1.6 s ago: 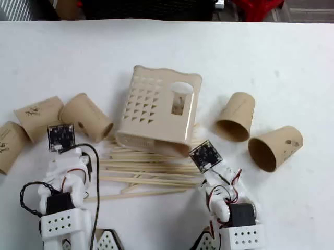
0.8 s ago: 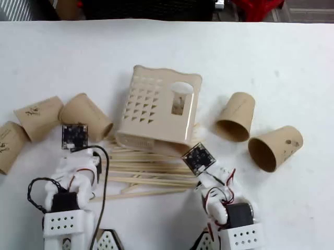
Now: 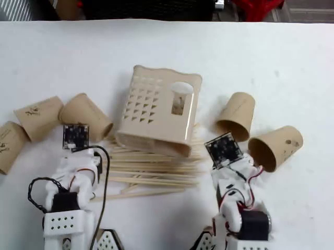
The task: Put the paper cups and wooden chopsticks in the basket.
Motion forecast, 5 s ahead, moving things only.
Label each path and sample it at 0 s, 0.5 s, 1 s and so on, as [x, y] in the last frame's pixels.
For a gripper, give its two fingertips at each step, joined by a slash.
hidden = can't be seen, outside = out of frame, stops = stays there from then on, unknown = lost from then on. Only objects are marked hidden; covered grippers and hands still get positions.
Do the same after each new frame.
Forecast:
beige plastic basket: [159, 111] [159, 111] [159, 110] [159, 110] [160, 111] [161, 106] [161, 89] [162, 73] [160, 71] [157, 71] [154, 73]
left gripper: [77, 161]/[82, 162] [77, 161]/[82, 162] [77, 161]/[82, 162] [77, 161]/[82, 162] [77, 161]/[82, 162] [77, 161]/[82, 162] [76, 158]/[82, 158] [79, 145]/[85, 146] [104, 115]/[110, 116] [115, 102]/[121, 104] [116, 100]/[123, 102]
right gripper: [217, 171]/[223, 168] [196, 130]/[208, 126] [176, 89]/[194, 83] [179, 91]/[198, 86] [184, 92]/[200, 88] [191, 88]/[201, 86] [195, 74]/[204, 73] [199, 57]/[207, 57] [197, 57]/[205, 56] [192, 60]/[201, 59] [187, 65]/[195, 64]

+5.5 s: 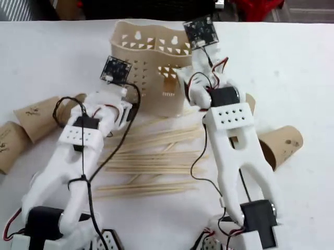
beige plastic basket: [151, 70] [150, 80] [148, 81] [145, 75] [147, 77] [154, 82] [163, 86] [160, 80] [159, 79] [155, 78] [152, 77]
left gripper: [116, 100]/[123, 102] [118, 103]/[125, 105] [117, 103]/[123, 105] [115, 99]/[121, 101] [115, 99]/[121, 101] [116, 99]/[122, 101] [113, 97]/[119, 99] [95, 91]/[104, 92] [55, 72]/[72, 72] [85, 66]/[101, 67] [108, 61]/[123, 62]
right gripper: [184, 73]/[192, 70] [182, 85]/[190, 82] [178, 88]/[186, 83] [176, 81]/[184, 77] [177, 80]/[184, 76] [179, 88]/[189, 82] [181, 98]/[198, 89] [174, 96]/[197, 83] [173, 97]/[194, 84] [172, 99]/[193, 87] [173, 104]/[194, 91]

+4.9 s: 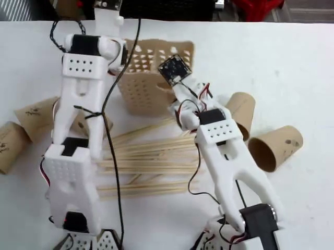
brown paper cup: [275, 148] [275, 148] [275, 148] [275, 148] [275, 148] [275, 148] [275, 147] [274, 146] [275, 127] [212, 67] [170, 43]
left gripper: [108, 62]/[124, 63] [107, 59]/[121, 61] [86, 56]/[102, 57] [60, 69]/[77, 68] [57, 95]/[78, 96] [64, 114]/[90, 121] [63, 123]/[95, 132] stops
right gripper: [172, 102]/[193, 89] [178, 114]/[200, 100] [197, 124]/[220, 109] [227, 143]/[249, 124] [248, 160]/[270, 138] [251, 165]/[274, 143] [255, 164]/[272, 147] [262, 160]/[269, 153] [280, 142]/[288, 139] [230, 75]/[238, 73] [190, 54]/[198, 51]

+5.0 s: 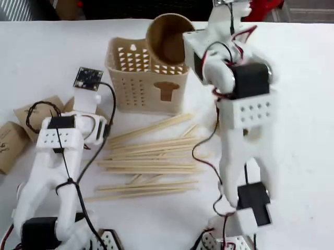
brown paper cup: [170, 43] [165, 48] [165, 55] [168, 64] stops
brown paper cup: [236, 117] [236, 117] [236, 117] [236, 117] [236, 117] [236, 117] [236, 117] [236, 117] [220, 101] [201, 80] [184, 63]
right gripper: [190, 54]/[198, 51] [183, 53]/[191, 51] [183, 56]/[190, 54] [192, 64]/[208, 60] [224, 96]/[243, 86] [223, 136]/[241, 120] [232, 133]/[250, 117] [237, 131]/[249, 121] [228, 113]/[238, 106] [215, 91]/[224, 86] [203, 72]/[211, 69]

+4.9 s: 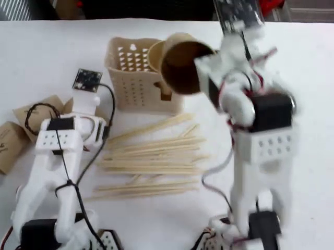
brown paper cup: [185, 64] [178, 59] [170, 54] [169, 56] [169, 58] stops
brown paper cup: [84, 117] [84, 117] [84, 117] [84, 116] [83, 116] [83, 114] [85, 111] stops
brown paper cup: [7, 147] [7, 147] [7, 147] [7, 147] [7, 147] [7, 147] [6, 147] [6, 147] [6, 147] [4, 141] [2, 133]
left gripper: [63, 127]/[95, 135] [63, 127]/[95, 135] [63, 127]/[95, 135] [60, 127]/[92, 133] [57, 126]/[89, 132] [55, 126]/[87, 130] outside outside [0, 178]/[10, 161] [0, 163]/[15, 144] [0, 148]/[17, 130]
right gripper: [205, 73]/[213, 70] [196, 65]/[204, 63] [187, 57]/[195, 56] [185, 57]/[195, 55] [182, 58]/[196, 55] [184, 65]/[200, 62] [201, 102]/[216, 99] [210, 140]/[224, 136] [208, 152]/[222, 148] stops

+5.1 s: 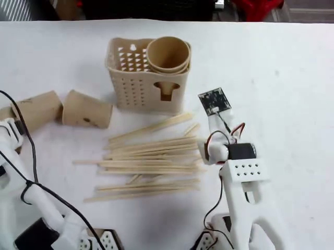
brown paper cup: [37, 111] [37, 111] [36, 110] [36, 108] [34, 105] [32, 106] stops
brown paper cup: [2, 132] [1, 130] [1, 129] [1, 126] [1, 121] hidden hidden [111, 18] [133, 26] [153, 36] [159, 42]
left gripper: [0, 145]/[17, 128] [0, 141]/[14, 123] [0, 137]/[11, 118] [0, 131]/[11, 113] [0, 123]/[10, 110] [0, 116]/[3, 107] [0, 82]/[4, 76] [73, 46]/[80, 46] [141, 42]/[148, 46] [158, 50]/[165, 54] [162, 54]/[169, 58]
right gripper: [208, 153]/[222, 149] [208, 154]/[221, 150] [207, 155]/[221, 151] [207, 155]/[221, 151] [207, 155]/[221, 151] [207, 155]/[221, 151] [208, 156]/[221, 151] [211, 163]/[223, 159] [217, 169]/[227, 165] stops

